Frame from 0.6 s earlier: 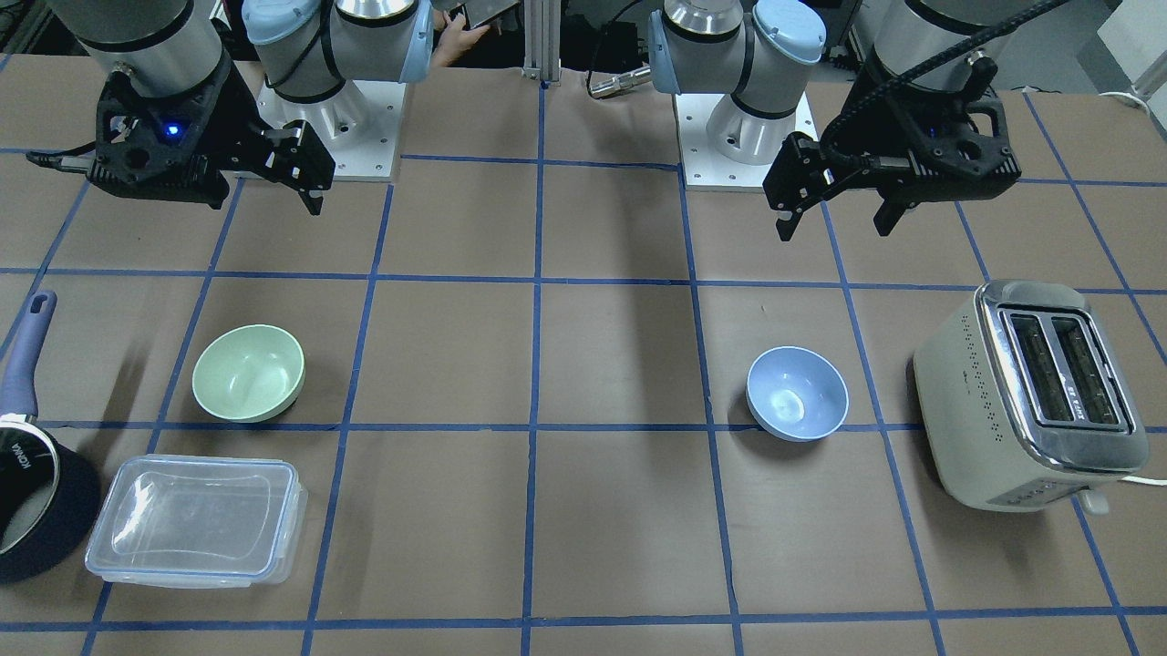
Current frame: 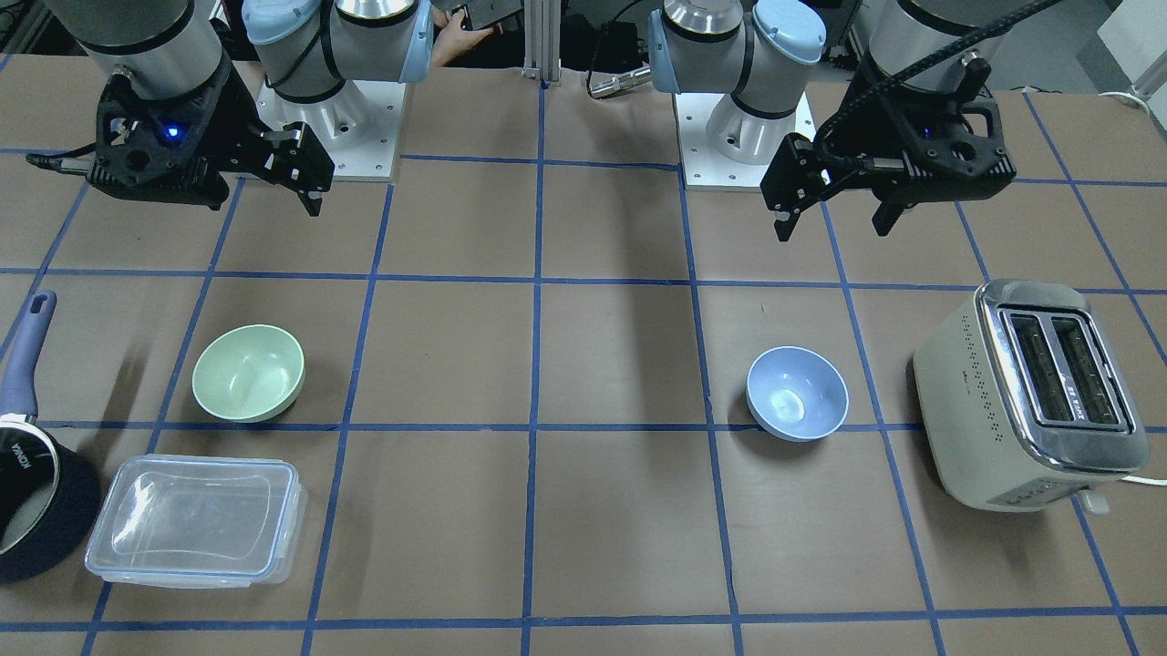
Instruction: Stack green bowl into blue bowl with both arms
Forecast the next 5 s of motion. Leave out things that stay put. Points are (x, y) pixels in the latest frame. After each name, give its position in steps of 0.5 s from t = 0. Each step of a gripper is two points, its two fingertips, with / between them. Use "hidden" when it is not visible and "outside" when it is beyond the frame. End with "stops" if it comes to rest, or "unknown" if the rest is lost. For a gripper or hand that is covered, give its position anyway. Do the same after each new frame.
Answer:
green bowl: (248, 374) (248, 374) (248, 374) (248, 374) (248, 374) (248, 374) (251, 374) (256, 373) (279, 369) (301, 365) (336, 361)
blue bowl: (797, 394) (797, 394) (797, 394) (780, 395) (737, 397) (694, 400) (631, 398) (565, 396) (559, 398) (553, 401) (547, 403)
robot's left gripper: (872, 231)/(783, 236) (846, 273)/(765, 278) (799, 365)/(731, 370) (775, 393)/(724, 397) (744, 409)/(739, 409) (666, 409)/(662, 410) (547, 380)/(543, 381) (517, 402)/(512, 403) (516, 400)/(485, 403) (642, 396)/(567, 398) (783, 308)/(700, 302)
robot's right gripper: (315, 210)/(226, 204) (315, 209)/(227, 202) (267, 241)/(181, 235) (195, 324)/(121, 317) (224, 365)/(157, 359) (238, 375)/(174, 370) (245, 377)/(194, 375) (223, 375)/(215, 375) (201, 369)/(197, 369) (210, 366)/(206, 366) (303, 368)/(300, 368)

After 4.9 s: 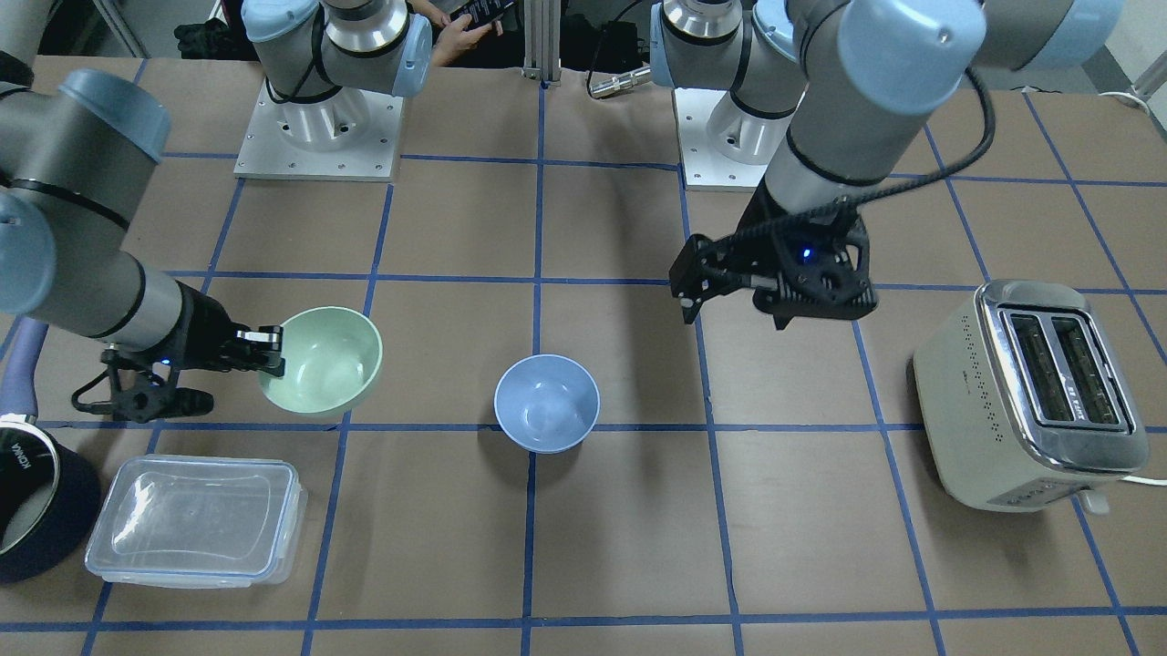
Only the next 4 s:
green bowl: (321, 361) (434, 360) (547, 359) (557, 368) (552, 375) (547, 385) (545, 396) stops
robot's left gripper: (770, 324)/(688, 319) (838, 247)/(750, 241) (862, 247)/(771, 242) (855, 248)/(765, 243) stops
robot's right gripper: (286, 368)/(282, 368) (424, 359)/(420, 359) (501, 361)/(498, 361) (515, 370)/(512, 370) (504, 376)/(501, 376) (508, 380)/(492, 380) (469, 376)/(399, 370) (340, 287)/(256, 278) (327, 238)/(240, 229)

